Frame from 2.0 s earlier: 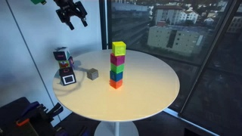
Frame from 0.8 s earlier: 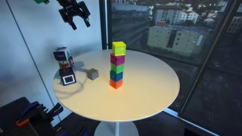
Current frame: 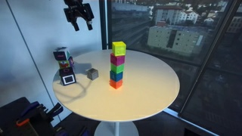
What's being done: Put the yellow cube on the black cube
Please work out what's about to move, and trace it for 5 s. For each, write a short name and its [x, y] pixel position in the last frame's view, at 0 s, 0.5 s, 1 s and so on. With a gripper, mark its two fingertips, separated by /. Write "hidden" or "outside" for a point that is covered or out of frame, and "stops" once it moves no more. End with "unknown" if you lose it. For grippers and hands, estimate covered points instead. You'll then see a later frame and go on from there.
gripper: [90, 30]/[78, 31] [95, 32]/[84, 32] [102, 34]/[92, 33] [107, 35]/[99, 33] [113, 38]/[105, 35] [117, 40]/[109, 37] [121, 41]/[113, 38] [123, 41]/[115, 39] [124, 43]/[116, 40] [124, 44]/[116, 42] [123, 47]/[115, 44]

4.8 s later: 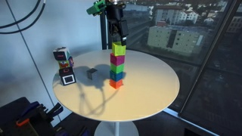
yellow cube: [119, 49] [119, 49] [119, 48] [119, 42] [113, 34] [104, 36] [97, 41] [94, 42] [90, 43] [90, 43] [90, 46]
gripper: [124, 45]/[116, 43] [122, 48]/[115, 45] [121, 49]/[117, 47] [121, 43]/[116, 41] [115, 33]/[110, 32] [105, 36]/[100, 35] [99, 41]/[94, 40] [95, 43]/[89, 42] [92, 43]/[87, 42] [92, 43]/[87, 42] [92, 46]/[87, 44]

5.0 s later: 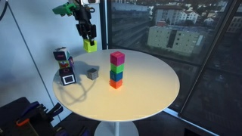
yellow cube: [90, 46] [90, 52] [90, 56] [90, 60] [90, 63] [90, 65] [91, 66] [91, 67] stops
gripper: [92, 46]/[87, 44] [92, 52]/[87, 51] [92, 56]/[87, 55] [93, 60]/[88, 59] [93, 62]/[88, 62] [93, 65]/[88, 64] [93, 66]/[89, 65] [94, 66]/[89, 65] [94, 67]/[90, 66] [94, 68]/[90, 67] [96, 67]/[88, 65]

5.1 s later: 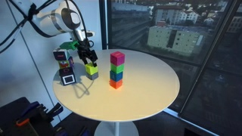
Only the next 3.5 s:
gripper: [96, 67]/[88, 65] [94, 64]/[86, 62] [90, 62]/[82, 60] [88, 59]/[80, 57] [89, 53]/[81, 51] [88, 46]/[78, 42] [86, 35]/[75, 32] [84, 27]/[73, 25]

